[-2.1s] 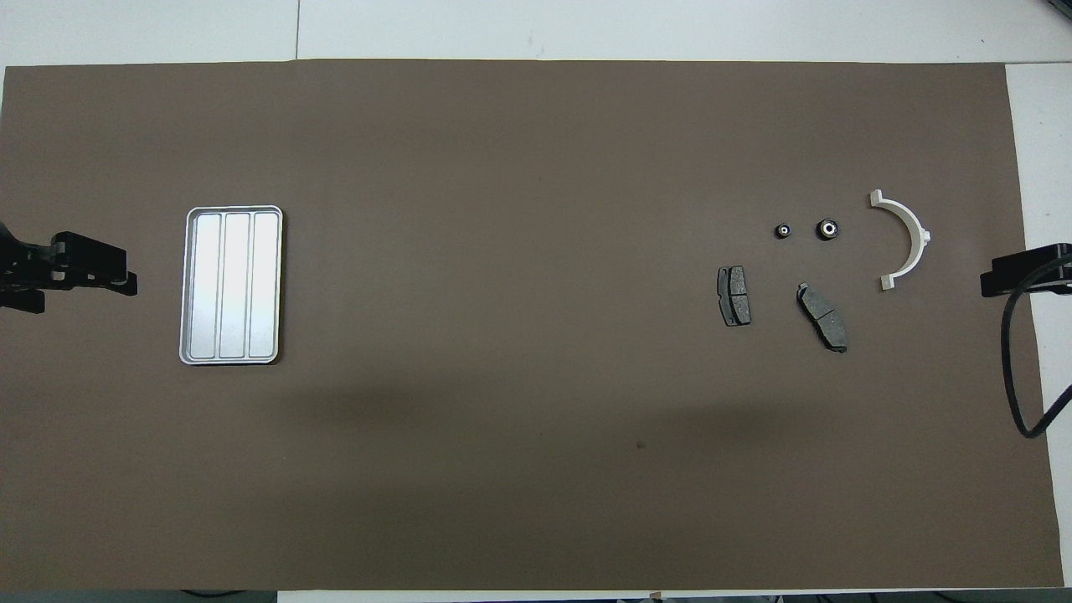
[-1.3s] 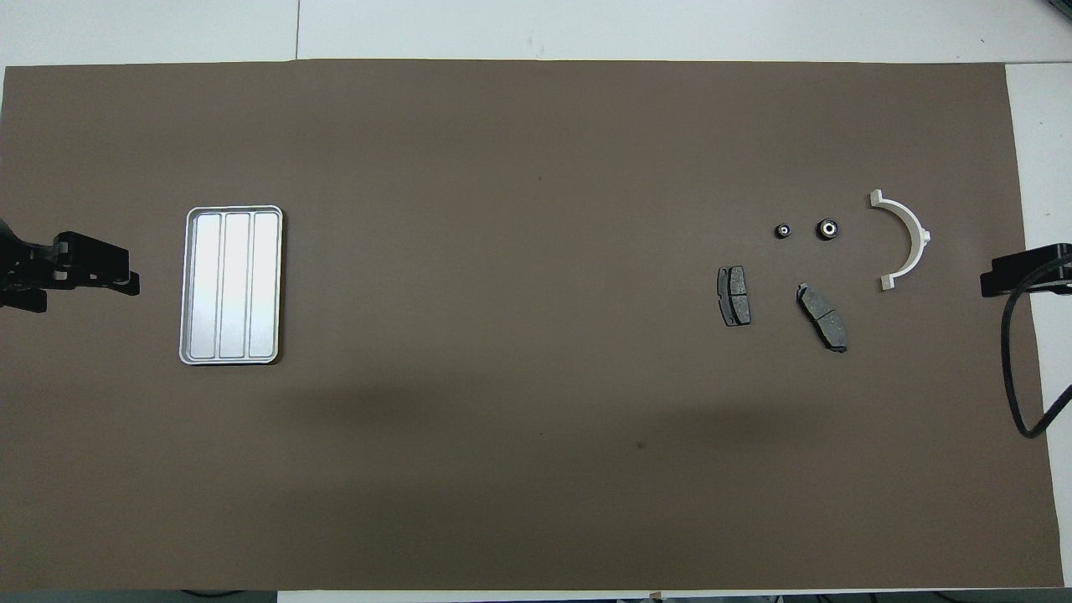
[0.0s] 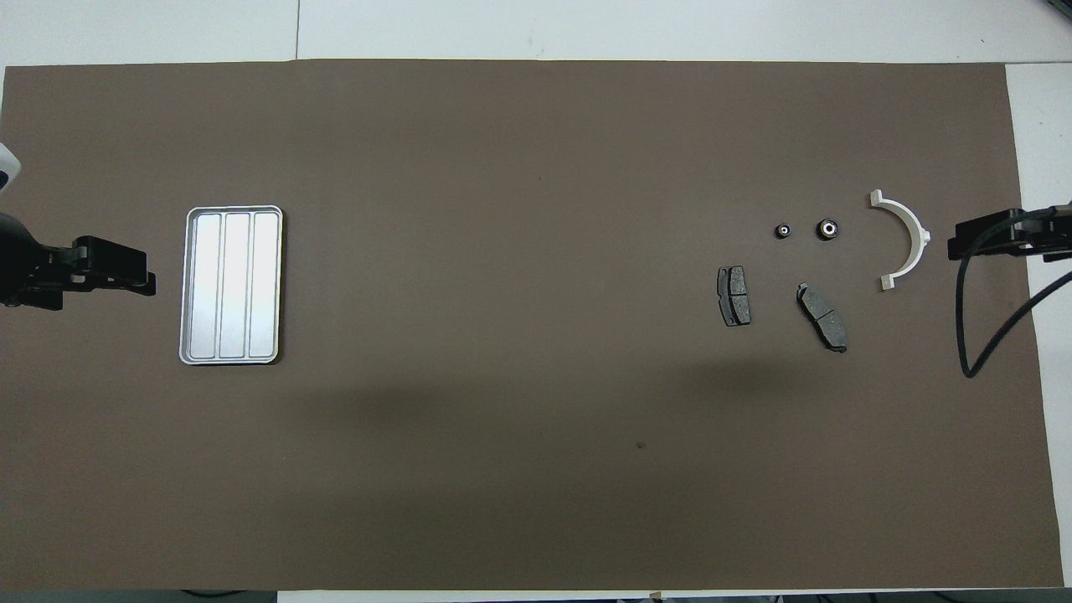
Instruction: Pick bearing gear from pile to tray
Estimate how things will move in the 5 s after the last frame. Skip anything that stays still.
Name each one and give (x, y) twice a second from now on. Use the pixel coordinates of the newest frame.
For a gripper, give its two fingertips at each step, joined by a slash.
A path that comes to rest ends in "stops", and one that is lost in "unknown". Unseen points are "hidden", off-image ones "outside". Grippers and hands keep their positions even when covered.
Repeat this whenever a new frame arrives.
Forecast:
robot's left gripper: (146, 284)/(58, 298) (204, 299)/(123, 316) (259, 311)/(183, 330) (262, 313)/(186, 333) (262, 314)/(187, 333) (263, 312)/(187, 332) (268, 313)/(192, 332) (274, 314)/(198, 333) (284, 314)/(208, 334) (293, 315)/(218, 335) (301, 310)/(227, 333)
robot's right gripper: (1043, 249)/(954, 247) (1008, 220)/(928, 217) (948, 195)/(879, 193) (902, 192)/(839, 191) (878, 197)/(819, 196) (855, 207)/(798, 207) (860, 224)/(803, 224) (847, 231)/(814, 232) (839, 216)/(817, 216) (738, 216)/(713, 210) (577, 292)/(553, 283)

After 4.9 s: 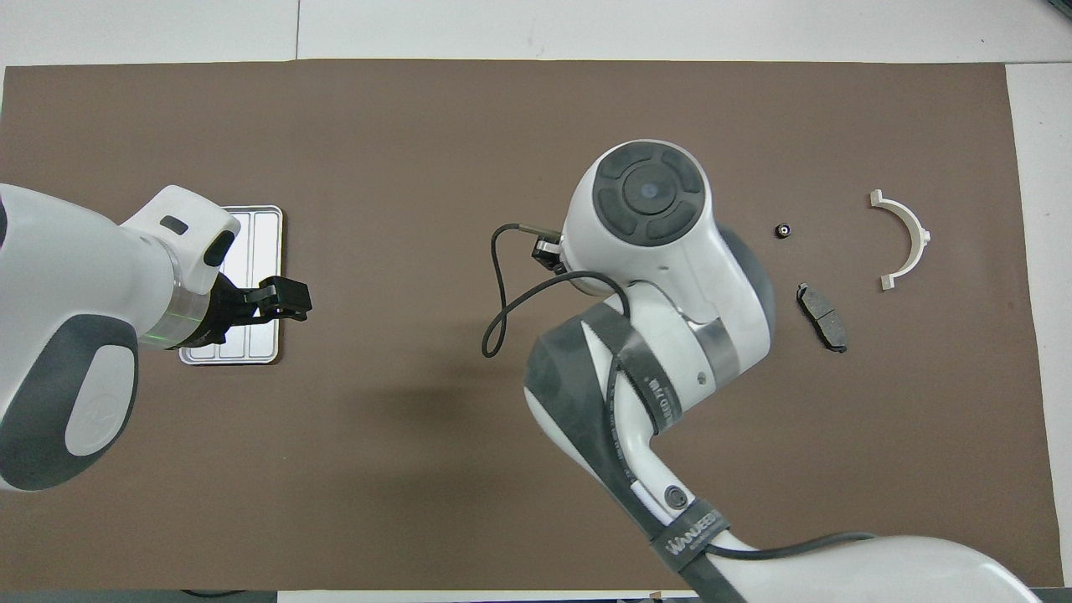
robot's left gripper: (296, 310)/(221, 331) (306, 313)/(233, 336) (320, 316)/(248, 338) (323, 318)/(251, 340) (338, 317)/(266, 342) (409, 307)/(345, 339) (505, 303)/(450, 340) (548, 299)/(499, 332) (542, 309)/(494, 342) (538, 313)/(496, 342) (526, 321)/(506, 334)
robot's right gripper: (607, 278)/(583, 269) (554, 310)/(532, 301) (528, 326)/(508, 317) (537, 334)/(507, 322) (580, 313)/(525, 290) (753, 213)/(689, 210) (841, 198)/(779, 202) (821, 205)/(767, 210) (814, 219)/(761, 224) (818, 225)/(767, 232) (816, 226)/(765, 233)

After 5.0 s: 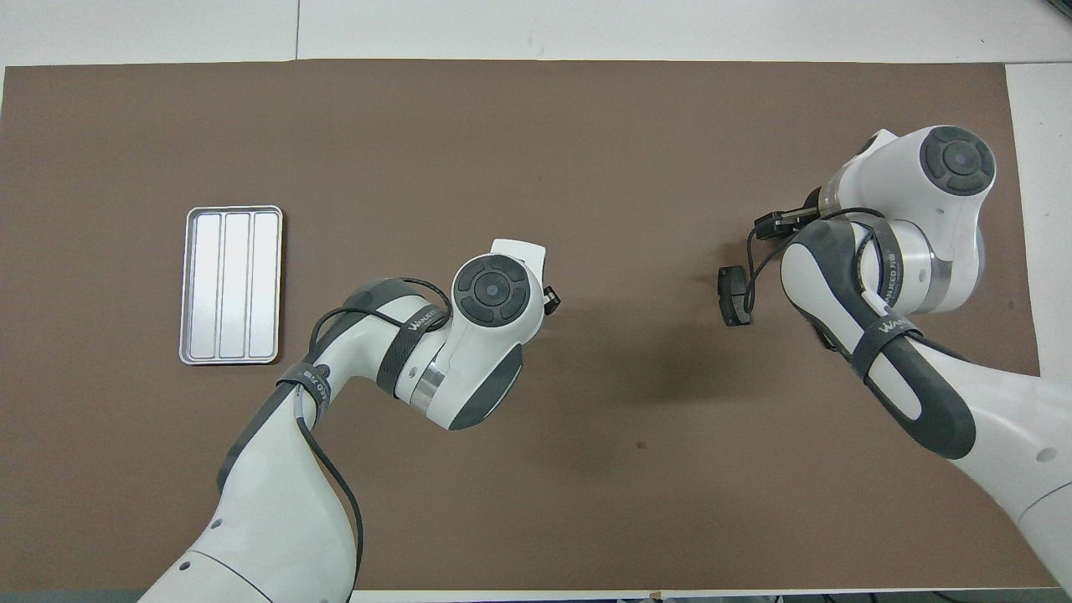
larger black bearing gear: hidden hidden hidden (333, 313) (264, 304) (248, 307) stops
smaller black bearing gear: (782, 231) (782, 231) (782, 231) (782, 231) hidden hidden hidden hidden hidden hidden (519, 318)
robot's left gripper: (525, 321)/(507, 334) (513, 327)/(495, 339) (450, 306)/(430, 319) (326, 305)/(303, 314) (274, 294)/(251, 299) (259, 300)/(237, 304) (247, 302)/(225, 306) (254, 306)/(233, 309) (256, 307)/(232, 311) (262, 301)/(214, 308) (285, 278)/(227, 289)
robot's right gripper: (816, 226)/(765, 233) (811, 226)/(764, 232) (802, 226)/(763, 231) (788, 227)/(774, 228) (784, 208)/(768, 209) (651, 265)/(633, 262) (552, 326)/(536, 320) (529, 324)/(513, 319) (525, 317)/(511, 312) (539, 317)/(511, 307) (570, 298)/(530, 283)

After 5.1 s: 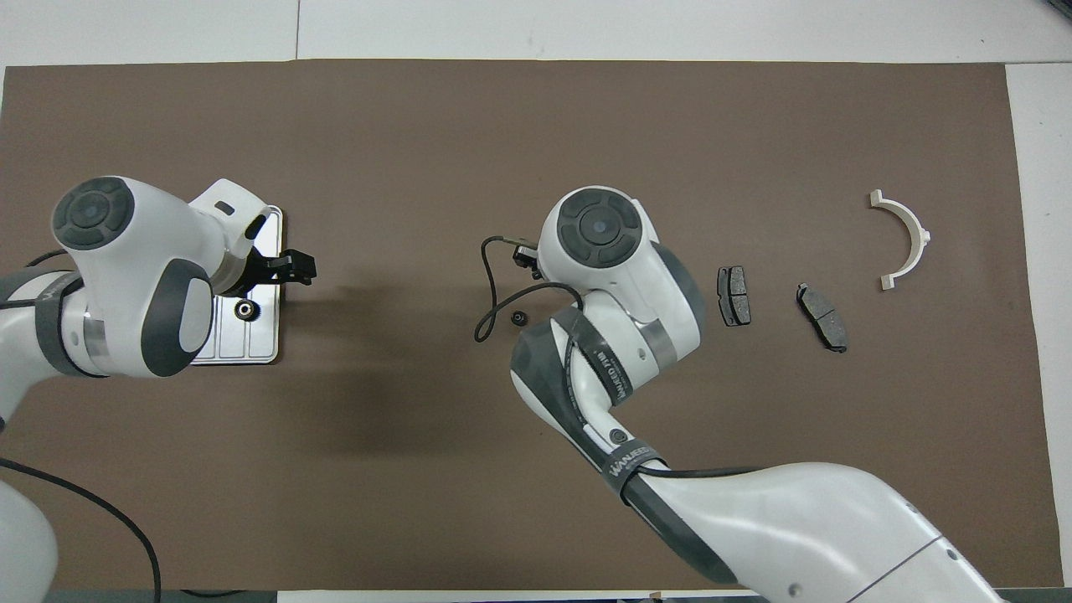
smaller black bearing gear: (519, 318) (519, 318) (519, 318) hidden hidden hidden hidden hidden (373, 255) (290, 245) (225, 243)
robot's left gripper: (300, 276)/(241, 288) (417, 281)/(360, 305) (528, 298)/(475, 327) (538, 311)/(487, 338) (541, 309)/(491, 337) (538, 304)/(492, 330) (527, 310)/(507, 321) (503, 296)/(490, 304) (390, 250)/(376, 258) (269, 240)/(254, 244) (215, 232)/(200, 236)
robot's right gripper: (584, 285)/(542, 270) (711, 206)/(643, 197) (896, 183)/(822, 195) (976, 257)/(893, 268) (1000, 266)/(913, 276) (1026, 272)/(935, 282) (1039, 274)/(944, 280) stops

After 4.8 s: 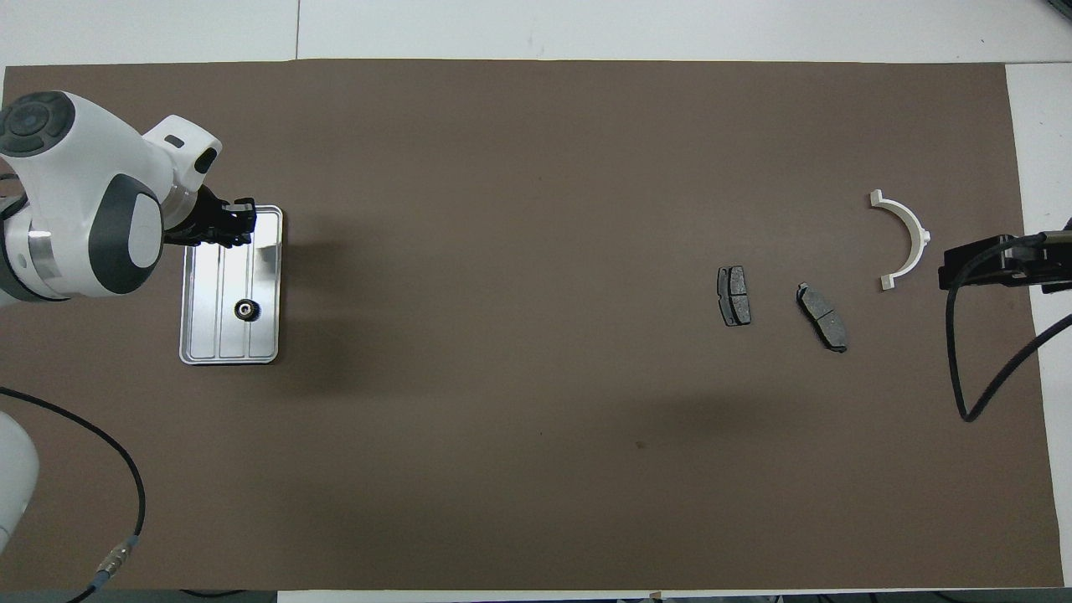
smaller black bearing gear: (236, 240) (206, 248) (204, 253) (213, 261) stops
robot's left gripper: (233, 233)/(219, 237) (205, 240)/(190, 244) (209, 247)/(194, 251) (219, 256)/(203, 260) (230, 245)/(172, 259) (182, 273)/(111, 290) (146, 317)/(64, 336) (166, 307)/(85, 322) (179, 289)/(100, 303) (175, 281)/(96, 296) (149, 270)/(63, 285)

